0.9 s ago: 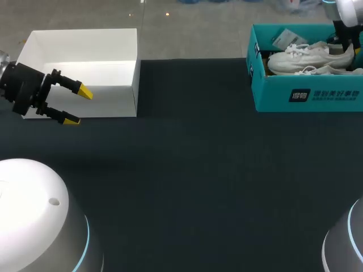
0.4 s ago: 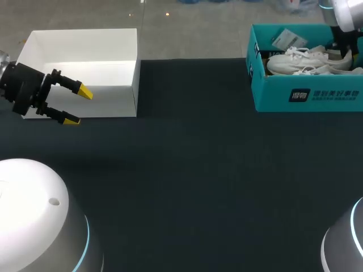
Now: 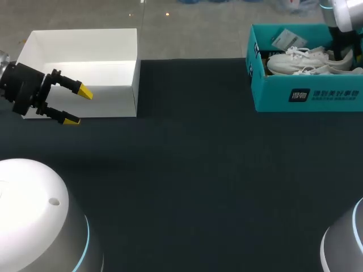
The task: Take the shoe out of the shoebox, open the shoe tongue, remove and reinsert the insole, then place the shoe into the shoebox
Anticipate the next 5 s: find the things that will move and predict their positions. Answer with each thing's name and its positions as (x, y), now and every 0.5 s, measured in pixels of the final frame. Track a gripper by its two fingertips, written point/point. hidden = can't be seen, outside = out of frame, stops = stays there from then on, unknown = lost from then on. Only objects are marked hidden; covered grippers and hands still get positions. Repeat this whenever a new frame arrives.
robot's left gripper: (91, 98)/(80, 120) (91, 98)/(80, 120) (91, 98)/(80, 120) (91, 98)/(80, 120) (91, 98)/(80, 120) (91, 98)/(80, 120) (89, 82)/(75, 108) (88, 75)/(78, 104) (90, 64)/(86, 96) (79, 59)/(81, 86) (71, 54)/(85, 74)
robot's right gripper: (345, 65)/(356, 61) (339, 50)/outside (336, 47)/(359, 38) (340, 54)/outside (339, 62)/outside (349, 69)/outside stops

